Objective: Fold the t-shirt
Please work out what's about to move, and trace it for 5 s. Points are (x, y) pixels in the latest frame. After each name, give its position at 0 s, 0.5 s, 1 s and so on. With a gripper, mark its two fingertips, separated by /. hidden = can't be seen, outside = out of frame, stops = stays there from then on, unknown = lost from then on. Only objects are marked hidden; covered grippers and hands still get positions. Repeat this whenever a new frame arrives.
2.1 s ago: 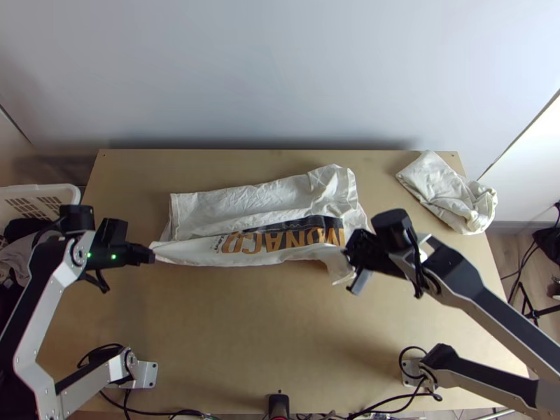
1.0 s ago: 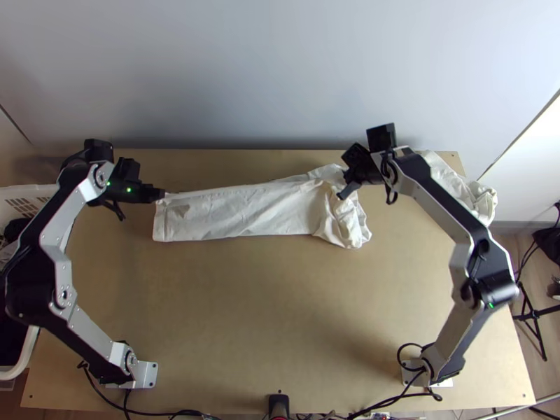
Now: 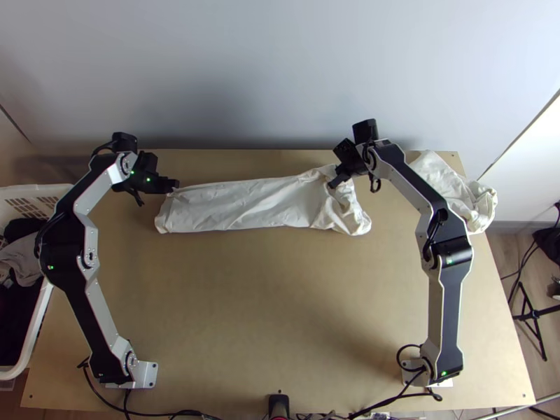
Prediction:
white t-shirt with Monaco print: (270, 203) (271, 203) (271, 203) (271, 203) (271, 203) (271, 203) (272, 202) (273, 201) (279, 197) (293, 195) (308, 195)
robot's left gripper: (170, 192)/(170, 192) (155, 186)/(177, 185) (153, 197)/(176, 197) (157, 204)/(181, 205) (158, 206)/(182, 207) (164, 211)/(187, 212) (184, 212)/(188, 212) (190, 186)/(192, 186) (214, 170)/(216, 170) (242, 158)/(244, 158) (286, 158)/(288, 158)
robot's right gripper: (338, 170)/(338, 170) (329, 161)/(352, 148) (325, 157)/(352, 142) (306, 195)/(329, 176) (302, 212)/(322, 192) (301, 215)/(322, 195) (302, 217)/(322, 198) (304, 221)/(324, 202) (305, 222)/(325, 203) (330, 193)/(355, 175) (362, 190)/(392, 174)

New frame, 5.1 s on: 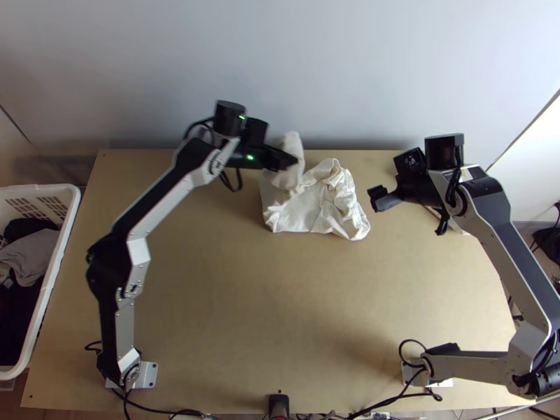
white t-shirt with Monaco print: (311, 195) (317, 198) (318, 201) stops
robot's left gripper: (294, 161)/(296, 162) (328, 178)/(330, 179) (338, 191)/(343, 194) (300, 172)/(321, 183) (268, 200)/(287, 209) (270, 202)/(289, 212) (287, 191)/(306, 200) (283, 197)/(302, 206) (283, 184)/(303, 194) (261, 174)/(283, 185) (236, 175)/(259, 186)
robot's right gripper: (366, 191)/(397, 176) (376, 201)/(408, 186) (380, 209)/(412, 196) (364, 212)/(394, 196) (306, 201)/(330, 182) (324, 210)/(347, 195) (348, 208)/(374, 195) (330, 223)/(353, 210) (329, 214)/(353, 199) (318, 228)/(336, 203) (312, 234)/(322, 206)

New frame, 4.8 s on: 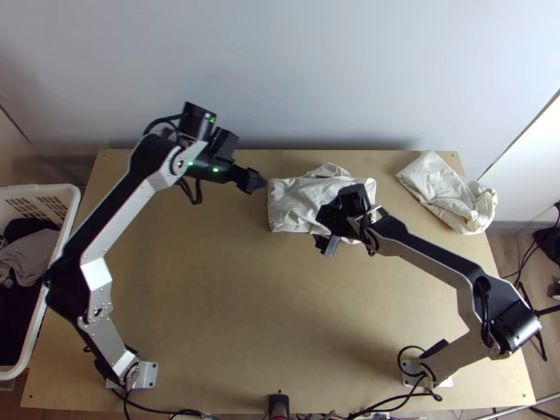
white t-shirt with Monaco print: (321, 204) (321, 203) (321, 203) (324, 199) (340, 190) (387, 170) (474, 156) (520, 176) (489, 186) (464, 185) (460, 188)
robot's left gripper: (243, 175)/(266, 186) (232, 176)/(255, 186) (231, 175)/(254, 186) (230, 174)/(253, 184) (228, 171)/(251, 182) (222, 169)/(246, 179) (217, 172)/(241, 182) (211, 178)/(235, 188) (192, 179)/(216, 188) (171, 181)/(197, 190) (170, 183)/(195, 192)
robot's right gripper: (313, 235)/(325, 207) (313, 236)/(323, 208) (314, 232)/(322, 204) (319, 213)/(320, 210) (332, 189)/(334, 185) (394, 155)/(398, 152) (501, 130)/(508, 129) outside (494, 175)/(500, 174) (454, 163)/(459, 163) (458, 183)/(464, 182)

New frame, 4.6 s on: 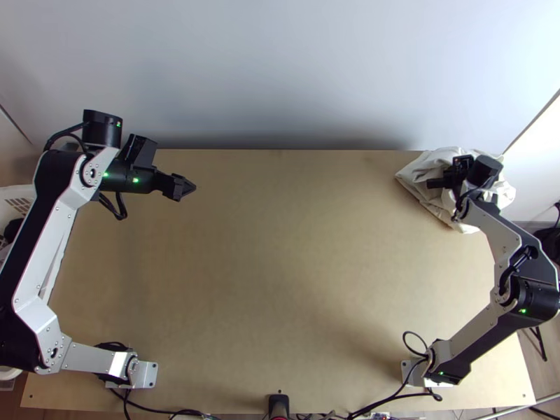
robot's left gripper: (170, 181)/(195, 190) (172, 183)/(197, 192) (174, 186)/(199, 195) (173, 187)/(198, 196) (169, 191)/(194, 199) (172, 195)/(197, 204) (174, 197)/(199, 206) (170, 197)/(196, 208) (128, 179)/(163, 194) (90, 241)/(129, 247) (94, 264)/(129, 261)
robot's right gripper: (451, 165)/(456, 165) (460, 182)/(471, 181) (450, 164)/(471, 164) (445, 160)/(466, 160) (433, 179)/(454, 179) (446, 162)/(475, 165) (453, 196)/(480, 202) (463, 191)/(495, 198) (440, 168)/(480, 167) (436, 225)/(478, 227) (424, 250)/(462, 254)

